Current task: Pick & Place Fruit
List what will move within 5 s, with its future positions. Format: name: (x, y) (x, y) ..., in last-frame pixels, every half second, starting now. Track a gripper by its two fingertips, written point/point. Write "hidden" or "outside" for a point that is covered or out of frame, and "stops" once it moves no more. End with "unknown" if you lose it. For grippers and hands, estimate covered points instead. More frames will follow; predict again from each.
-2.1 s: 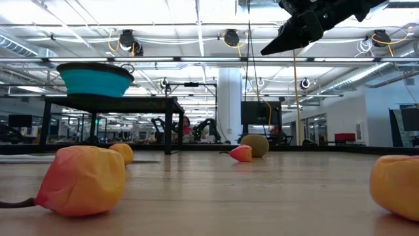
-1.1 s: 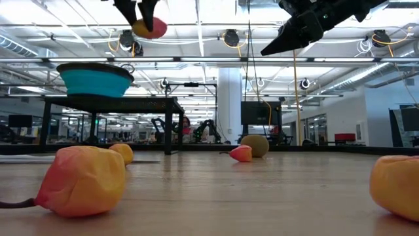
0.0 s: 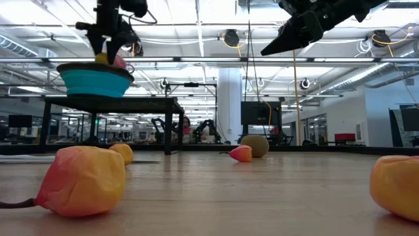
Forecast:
red and yellow mango: (110, 62) (92, 64) (95, 65) hidden hidden hidden hidden hidden hidden hidden hidden
robot's left gripper: (97, 62)/(106, 65) (82, 63)/(92, 66) (83, 64)/(94, 67) (85, 74)/(95, 76) (87, 74)/(97, 76) (84, 78)/(93, 80) (82, 83)/(91, 86) (81, 83)/(93, 86) (86, 59)/(101, 61) (109, 30)/(124, 26) (135, 13)/(144, 3)

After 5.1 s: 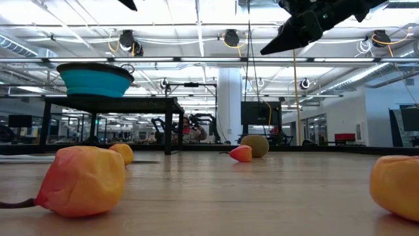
robot's left gripper: (137, 11)/(145, 0) outside outside (140, 8)/(140, 7) (117, 18)/(117, 18) (96, 20)/(96, 20) (88, 19)/(88, 19) (87, 21)/(87, 20) (87, 22)/(86, 20) (86, 20)/(85, 19) (85, 20)/(84, 18)
robot's right gripper: (261, 52)/(261, 52) (261, 52)/(261, 52) (261, 52)/(261, 52) (261, 52)/(261, 52) (252, 53)/(252, 55) (235, 62)/(236, 66) (249, 89)/(251, 94) (247, 89)/(248, 94) (243, 87)/(251, 96) (236, 101)/(248, 111) (243, 107)/(257, 113)

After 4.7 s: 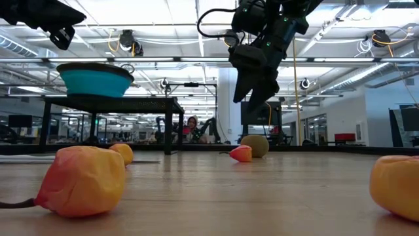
brown kiwi: (255, 146) (255, 146) (255, 146) (255, 146) (258, 146) (263, 146) (259, 145) (256, 143) (223, 98) (206, 18) (209, 0)
robot's right gripper: (236, 101)/(248, 111) (243, 109)/(259, 114) (247, 123)/(266, 127) (245, 133)/(264, 137) (243, 150)/(263, 154) (247, 154)/(264, 156) (257, 150)/(269, 152) (256, 144)/(265, 146) (222, 88)/(227, 102) (211, 3)/(205, 23) outside/(206, 5)

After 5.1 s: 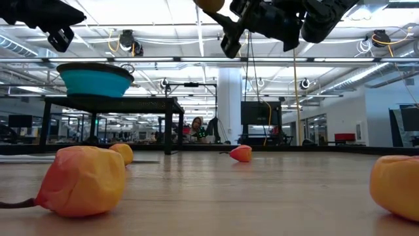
brown kiwi: (209, 0) (200, 33) (205, 22) (211, 11) (216, 0) hidden hidden (214, 0) (214, 0) (215, 0) (209, 0)
robot's left gripper: (85, 19)/(84, 17) (104, 7)/(103, 4) outside outside outside outside outside outside outside outside outside
robot's right gripper: outside/(206, 5) (201, 28)/(200, 44) (199, 31)/(200, 43) (205, 3)/(202, 17) outside/(214, 4) outside outside outside/(212, 3) outside/(211, 3) outside/(211, 2) (219, 17)/(219, 41)

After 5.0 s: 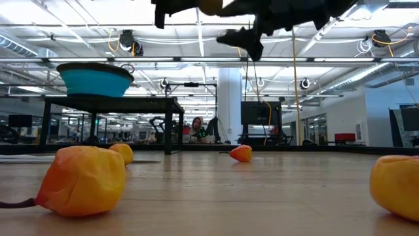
brown kiwi: (209, 0) (181, 8) (162, 22) (143, 37) (124, 52) (117, 56) (110, 61) (107, 67) (107, 70) (109, 69) (111, 67)
robot's left gripper: outside (176, 7)/outside (144, 15)/(151, 9) (137, 35)/(144, 32) (124, 51)/(131, 48) (113, 57)/(121, 56) (109, 61)/(116, 61) (109, 64)/(117, 64) (107, 69)/(115, 70) (107, 69)/(116, 70) (105, 64)/(115, 65)
robot's right gripper: (219, 17)/(219, 41) (238, 55)/(238, 68) (242, 60)/(242, 61) (245, 64)/(245, 64) (268, 49)/(268, 49) (284, 42)/(284, 42) stops

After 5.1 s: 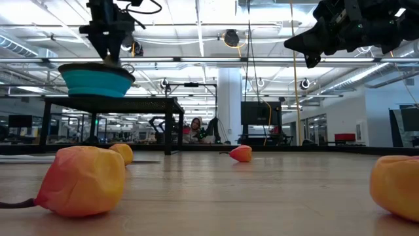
robot's left gripper: (107, 61)/(116, 62) (105, 59)/(115, 59) (126, 22)/(134, 15) (135, 8)/(135, 7) (137, 12)/(137, 11) (126, 18)/(126, 18) (113, 22)/(113, 21) (107, 23)/(107, 23) stops
robot's right gripper: (284, 43)/(284, 43) (284, 43)/(284, 43) (284, 42)/(284, 42) (290, 35)/(290, 35) (299, 24)/(299, 24) (317, 18)/(317, 18) (394, 44)/(394, 44) outside outside outside outside

